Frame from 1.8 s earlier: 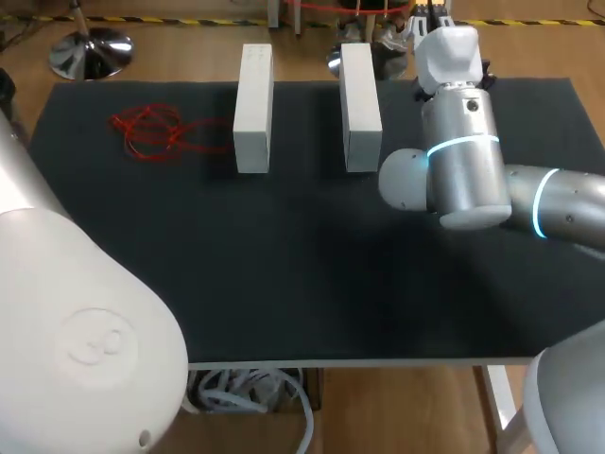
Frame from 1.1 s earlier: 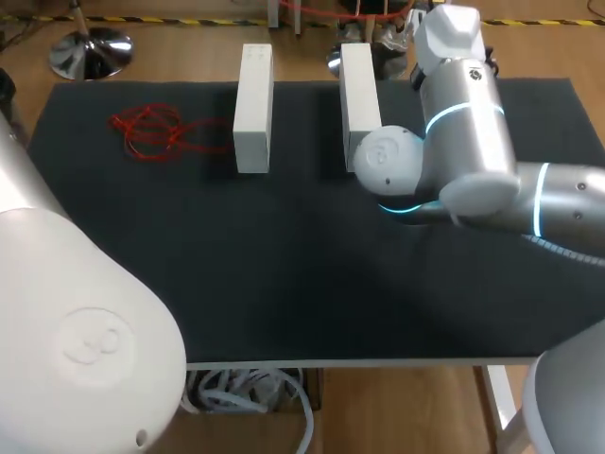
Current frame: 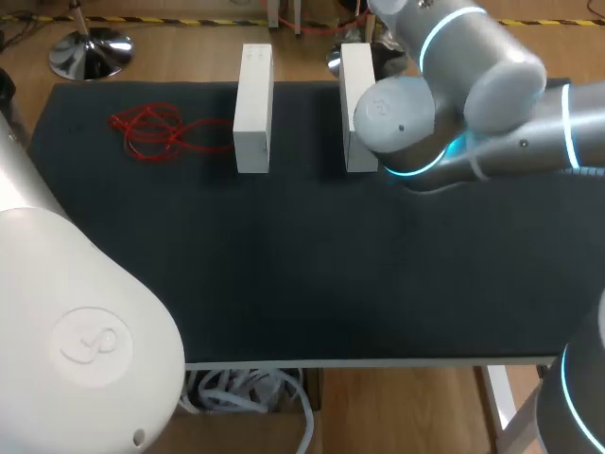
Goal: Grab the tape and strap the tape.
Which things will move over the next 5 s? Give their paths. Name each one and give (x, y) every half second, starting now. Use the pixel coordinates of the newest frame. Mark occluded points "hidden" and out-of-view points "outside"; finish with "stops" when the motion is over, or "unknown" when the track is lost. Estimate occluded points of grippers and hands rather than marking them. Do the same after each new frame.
red cable: (319, 24) (313, 26) (307, 29) (299, 30) (289, 29) (284, 28) hidden hidden hidden hidden hidden

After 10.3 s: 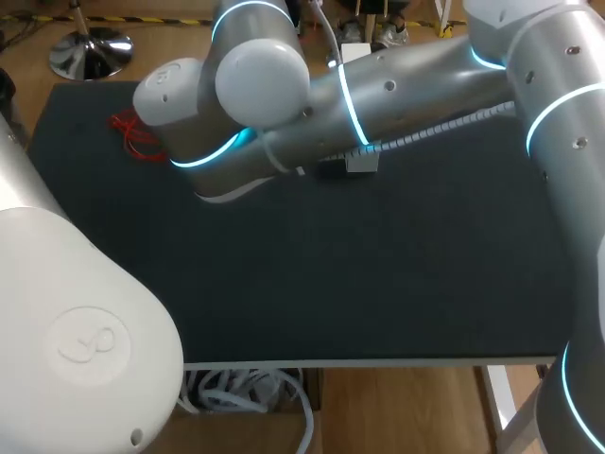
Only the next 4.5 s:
red cable: (301, 21) (302, 19) hidden hidden hidden hidden hidden hidden hidden (225, 33)

